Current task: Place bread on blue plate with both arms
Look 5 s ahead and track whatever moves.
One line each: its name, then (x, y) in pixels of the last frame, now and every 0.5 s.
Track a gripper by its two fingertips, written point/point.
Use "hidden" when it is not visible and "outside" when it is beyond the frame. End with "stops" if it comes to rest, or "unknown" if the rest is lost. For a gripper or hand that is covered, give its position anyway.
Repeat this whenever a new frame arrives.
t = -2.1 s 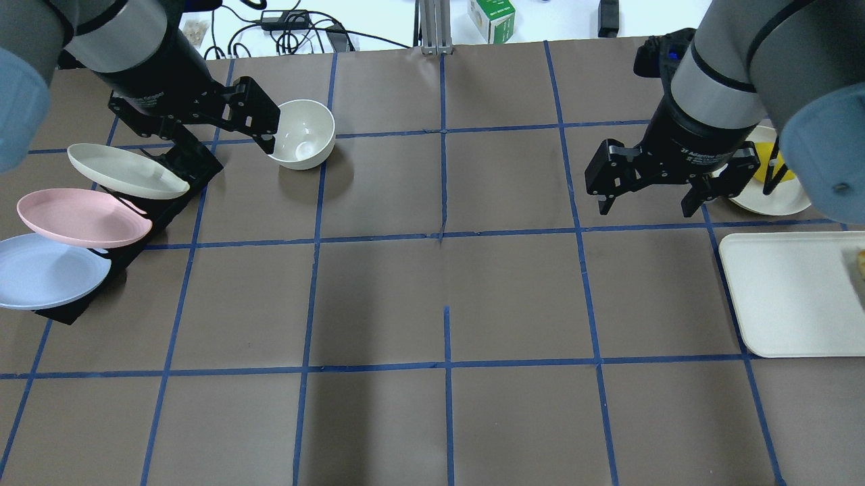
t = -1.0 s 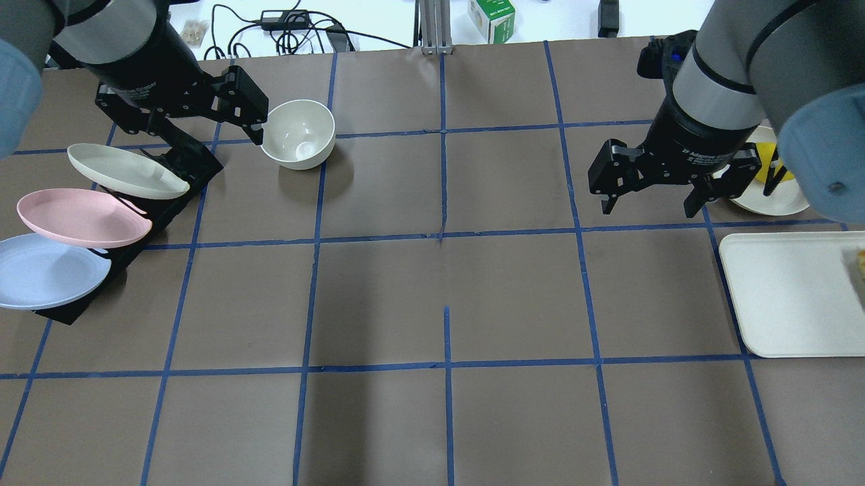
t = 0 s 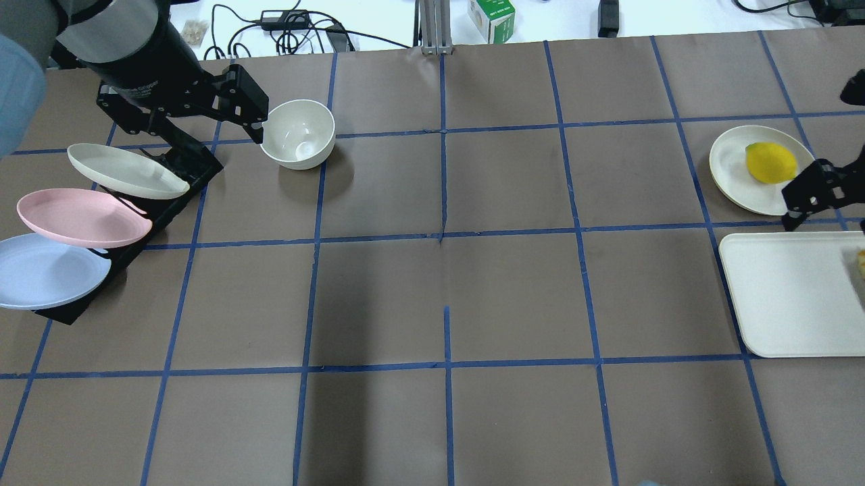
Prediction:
ridged golden bread: (862, 265) (862, 265) (862, 265) (862, 265) (862, 265) (862, 265) (862, 265) (863, 261) (860, 255) (830, 240) (746, 215)
robot's left gripper: (186, 142)/(258, 135) (185, 141)/(257, 135) (184, 141)/(256, 135) (184, 142)/(256, 135) (182, 141)/(255, 135) (148, 143)/(220, 139) (10, 182)/(73, 191) outside outside outside outside
robot's right gripper: (793, 225)/outside outside outside outside outside outside outside outside outside (839, 238)/(846, 238) (742, 204)/(750, 205)

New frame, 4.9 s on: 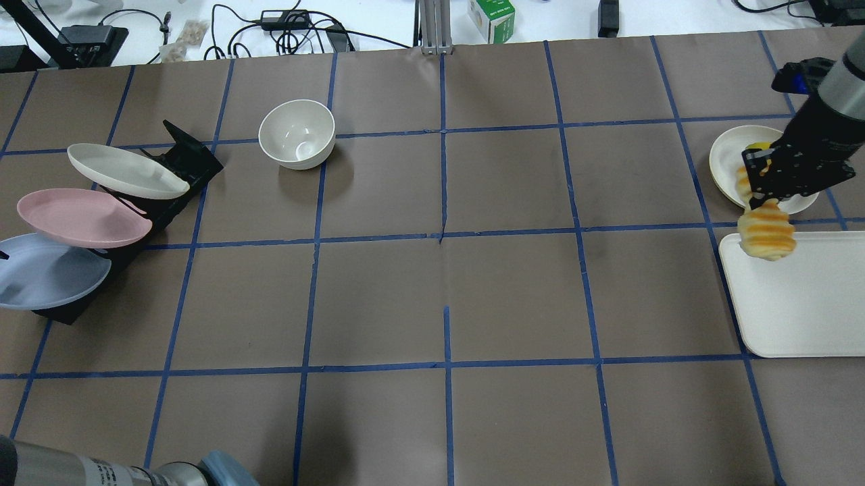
blue plate: (45, 271) (44, 269) (40, 265) (26, 262) (14, 258) (6, 250) (9, 235) (75, 190) (210, 159) (344, 162) (418, 198)
ridged golden bread: (762, 216) (674, 211) (643, 220) (639, 220) (632, 220) (629, 221) (630, 221) (629, 221) (613, 226) (588, 233) (568, 240)
robot's left gripper: outside outside outside outside outside outside outside outside (177, 188)/(177, 188) (318, 198)/(318, 198) (395, 233)/(395, 233)
robot's right gripper: (758, 208)/(766, 208) (664, 200)/(671, 201) (640, 209)/(648, 210) (638, 210)/(646, 211) (629, 209)/(637, 211) (626, 210)/(633, 211) (626, 211)/(634, 213) (626, 211)/(633, 212) (613, 213)/(620, 215) (584, 222)/(591, 222) (561, 230)/(568, 230)

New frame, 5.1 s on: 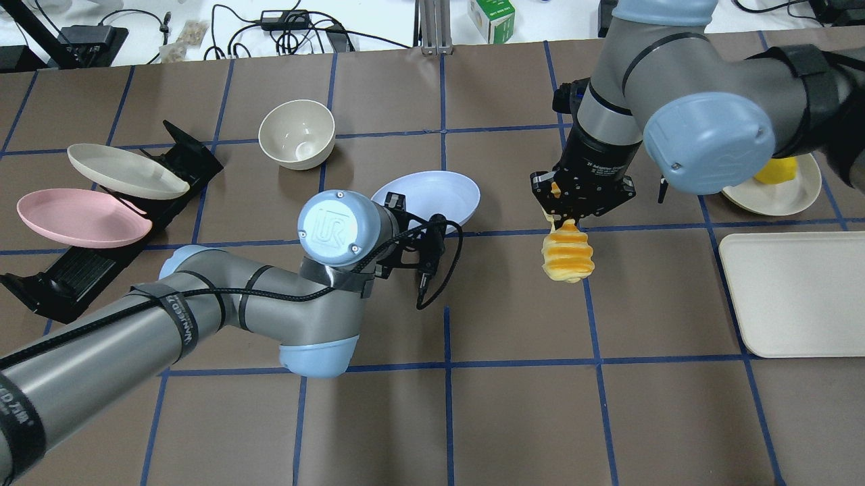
blue plate: (424, 203) (440, 217) stops
ridged golden bread: (566, 240) (560, 240) (543, 225) (499, 220) (456, 220) (438, 228) stops
robot's left gripper: (400, 237)/(400, 237) (415, 253)/(415, 255) (390, 196)/(389, 236) (295, 113)/(302, 166) (212, 85)/(260, 127) (180, 115)/(252, 127) (192, 145)/(265, 141) stops
robot's right gripper: (560, 231)/(567, 231) (554, 231)/(561, 231) (539, 217)/(545, 217) (495, 211)/(502, 212) (447, 209)/(453, 209) (439, 225)/(445, 225) (431, 230)/(457, 231) (429, 206)/(477, 208) (497, 152)/(553, 157) (599, 151)/(670, 152) (629, 172)/(708, 177)

